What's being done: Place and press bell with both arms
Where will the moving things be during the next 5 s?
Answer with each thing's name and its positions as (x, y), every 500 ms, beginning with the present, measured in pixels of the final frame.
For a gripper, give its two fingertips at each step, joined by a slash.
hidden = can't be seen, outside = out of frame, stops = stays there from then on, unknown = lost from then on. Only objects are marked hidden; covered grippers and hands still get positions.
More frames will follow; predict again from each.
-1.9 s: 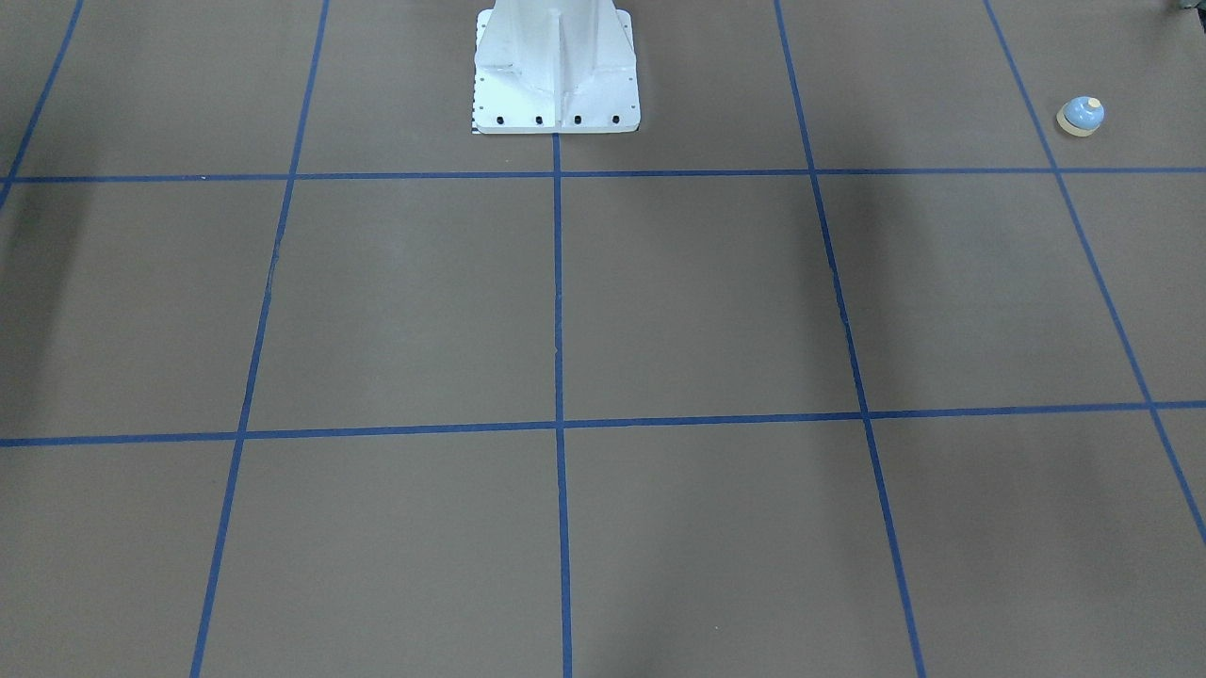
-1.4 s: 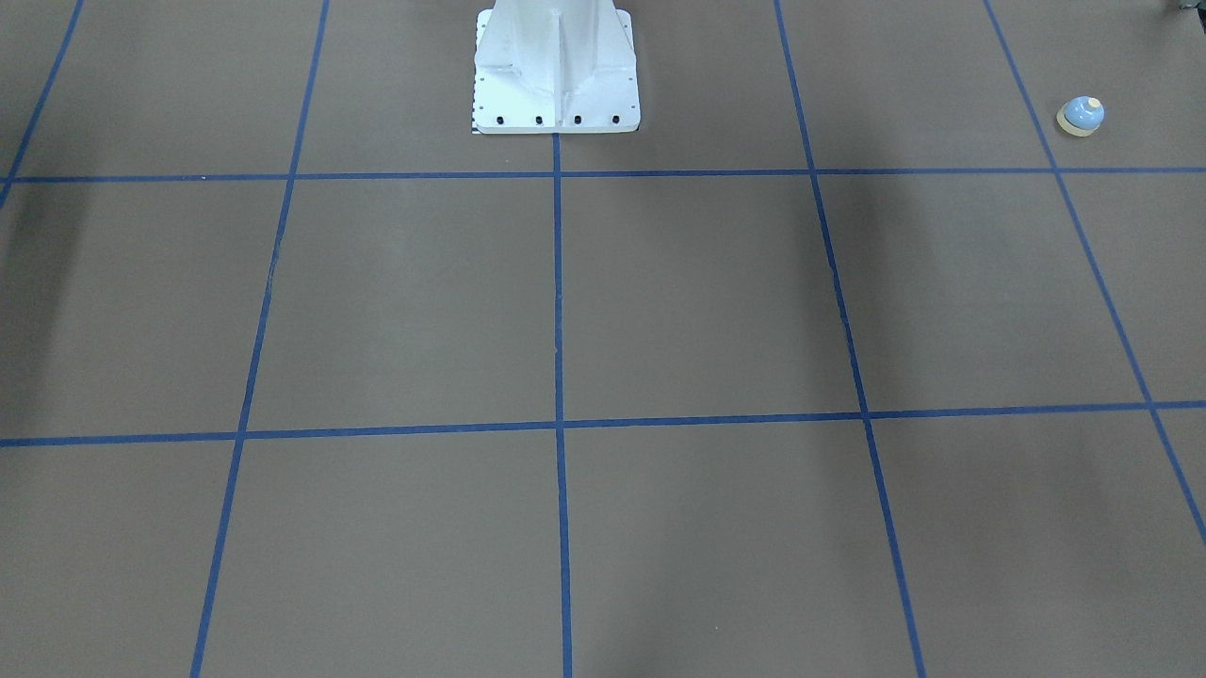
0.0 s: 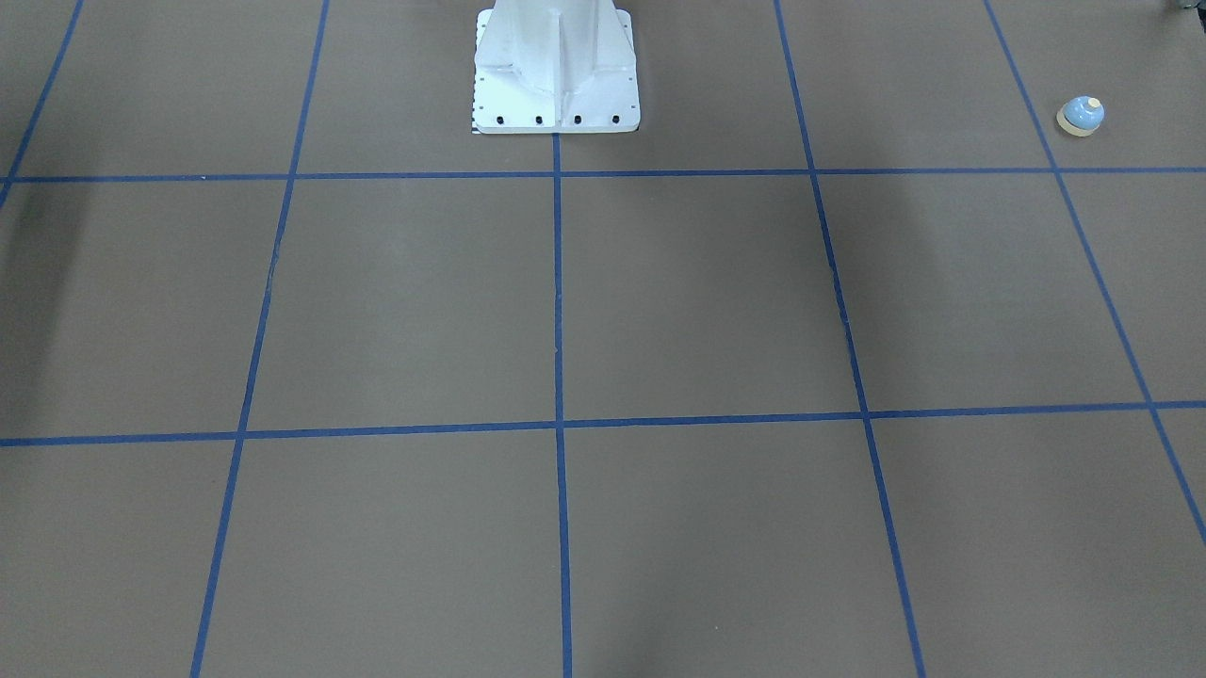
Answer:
robot's left gripper: outside outside/(1188, 118) (1192, 86)/(1114, 141) (1122, 63)/(1081, 131) (1114, 43)/(1109, 109) (1110, 54)/(1120, 111) (1096, 68)/(1109, 120) (1073, 71)/(1088, 118) (1069, 86)/(1085, 130) stops

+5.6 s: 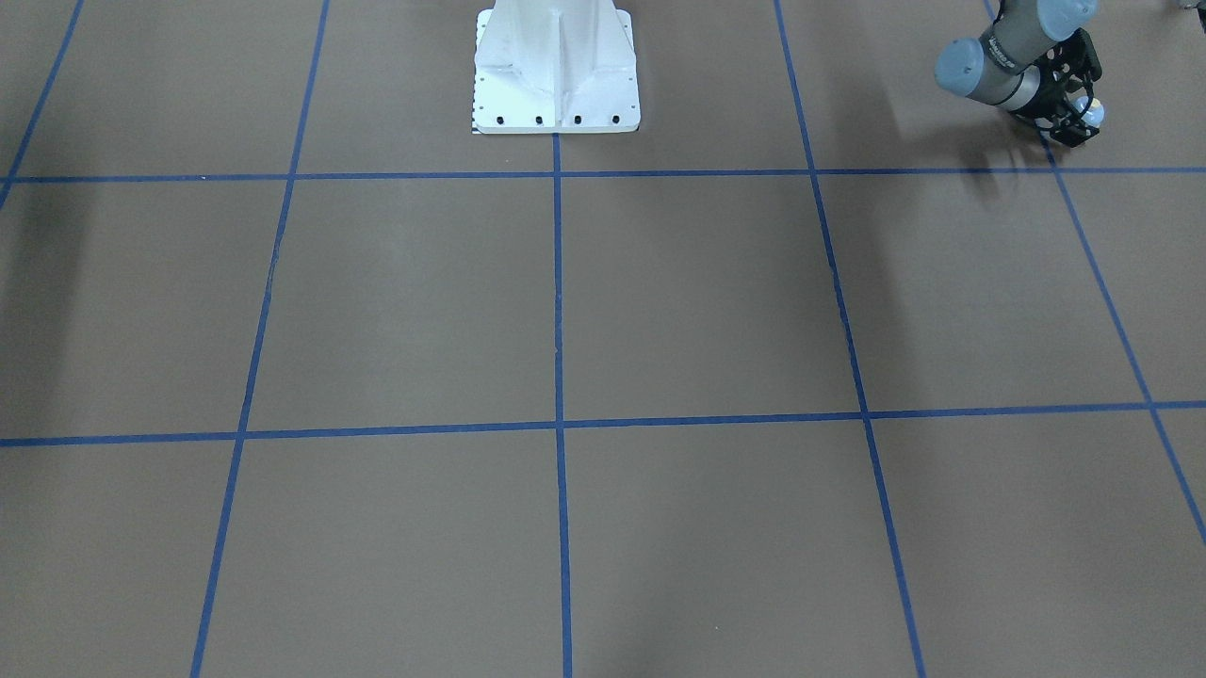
light blue bell: (1082, 115) (1101, 96) (1120, 80) (1123, 91) (1127, 102) (1101, 150) (1028, 255) (901, 328) (726, 366) (629, 387) (554, 404)
robot's left gripper: (1077, 90)/(1091, 133) (1080, 93)/(1090, 125) (1122, 60)/(1130, 94) (1134, 12)/(1134, 54) (1131, 53)/(1120, 97) (1160, 163)/(1128, 207) (1097, 271)/(1044, 305) (933, 350)/(870, 361) (753, 387)/(694, 382) (628, 418)/(574, 407) (572, 424)/(522, 412)

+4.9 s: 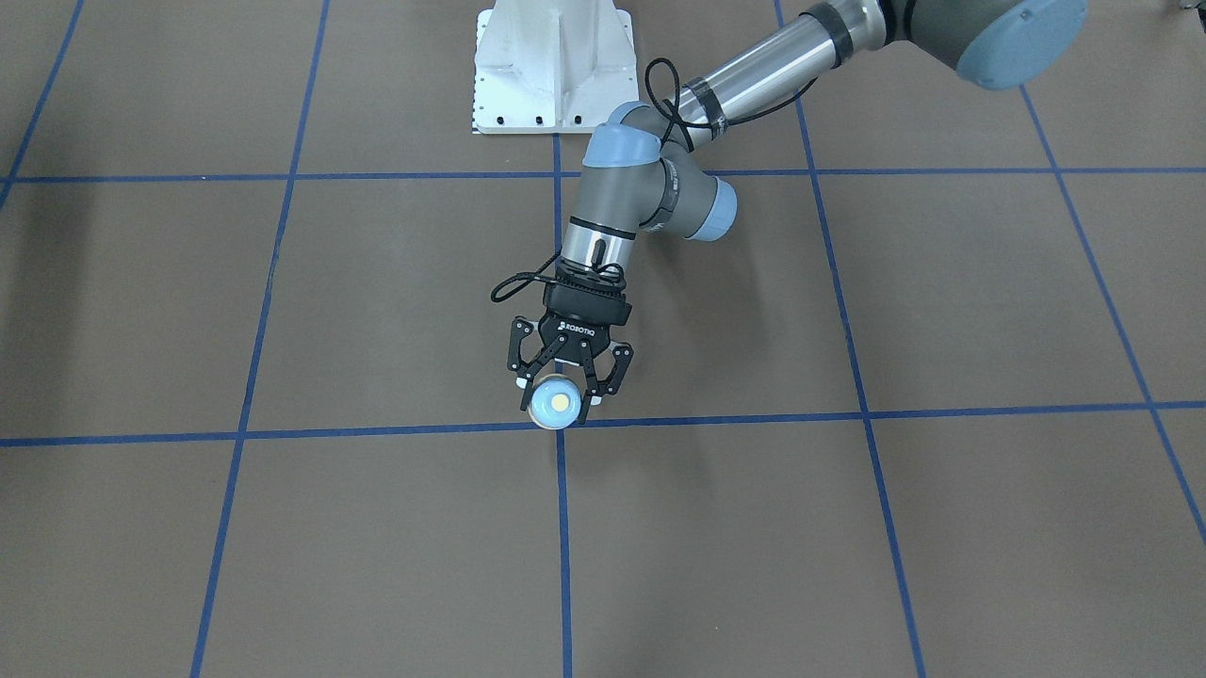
robot's left gripper: (575, 424)/(525, 412) (576, 429)/(527, 418) (580, 432)/(532, 421) (580, 431)/(532, 421) (572, 428)/(518, 415) (571, 428)/(502, 411) (612, 458)/(537, 442) (722, 498)/(644, 483) (877, 513)/(795, 492) (1017, 480)/(932, 456) (1143, 448)/(1051, 422)
robot's right gripper: outside outside outside outside outside outside outside (100, 343)/(5, 353) (325, 354)/(282, 353) (424, 369)/(424, 369) (515, 403)/(515, 403)

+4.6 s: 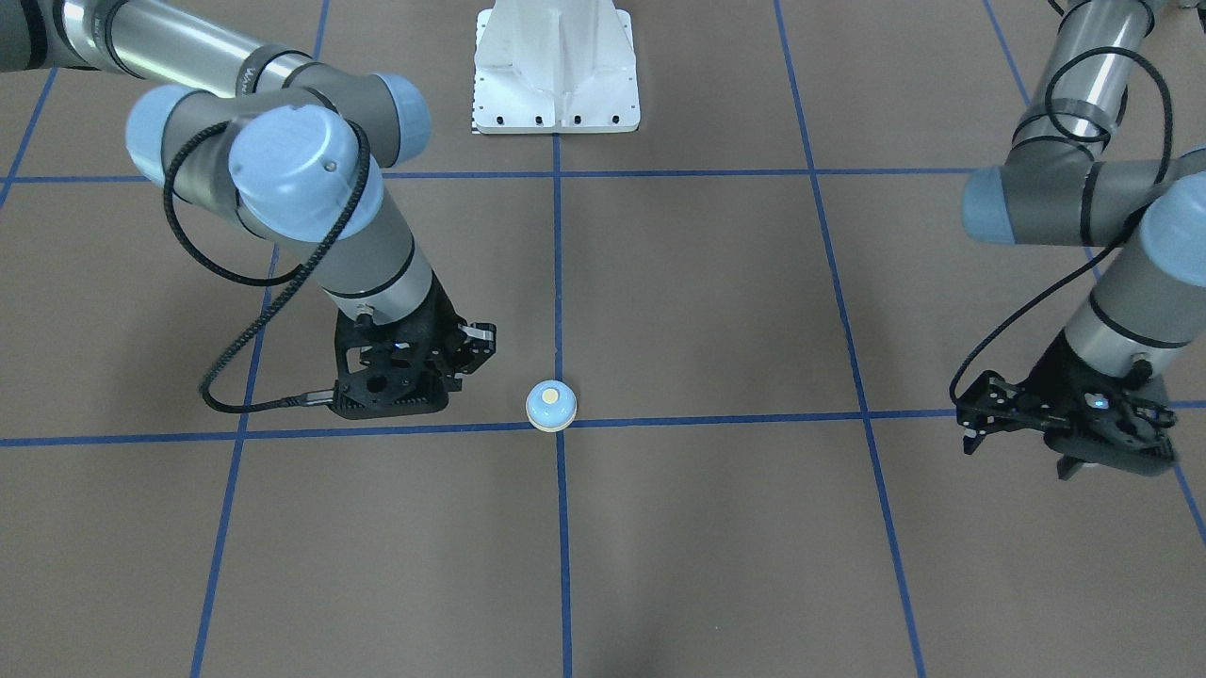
robot's left gripper: (1047, 474)/(961, 450) (1161, 443)/(1069, 417) (1180, 433)/(1088, 408) (1181, 430)/(1090, 405) (1180, 430)/(1089, 405) (1180, 430)/(1089, 405) (1180, 430)/(1089, 405) (1186, 429)/(1095, 404) outside/(1158, 372) outside outside
robot's right gripper: (448, 379)/(448, 379) (525, 403)/(525, 403) (543, 401)/(543, 401) (551, 404)/(551, 404) (546, 405)/(546, 405) (541, 404)/(541, 404) (548, 404)/(548, 404) (551, 390)/(535, 391) (426, 376)/(346, 385) (177, 351)/(87, 370) outside

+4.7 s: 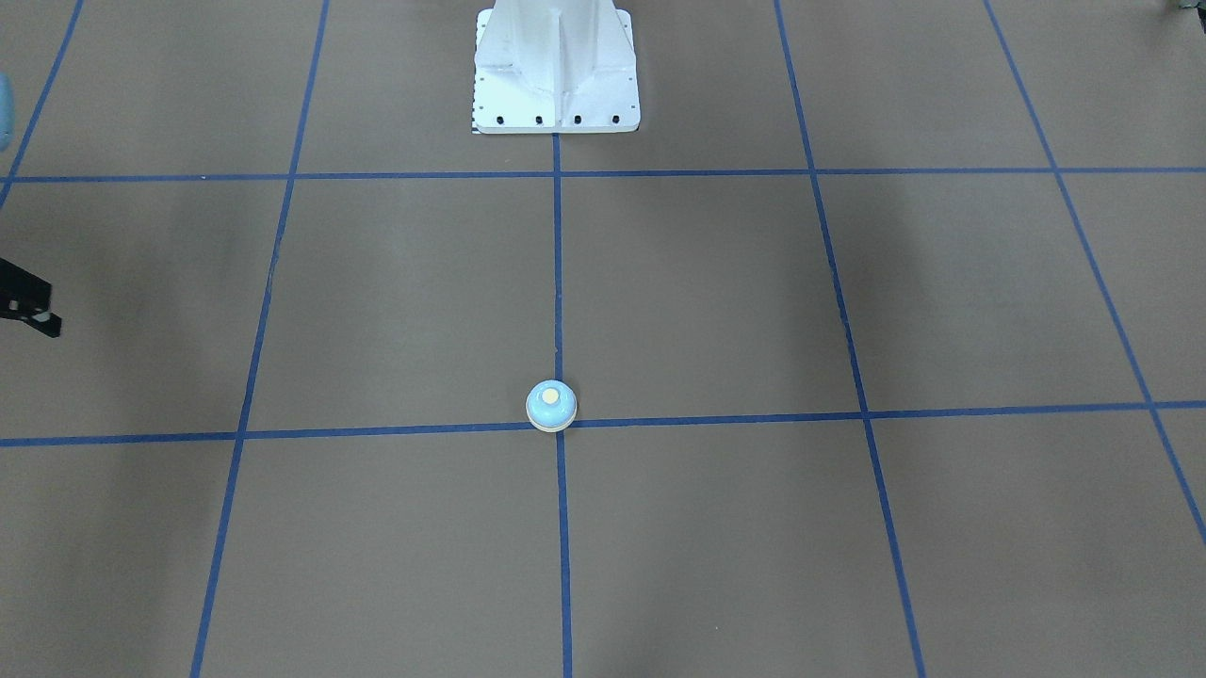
robot's right gripper: (49, 326)/outside outside outside outside outside stops

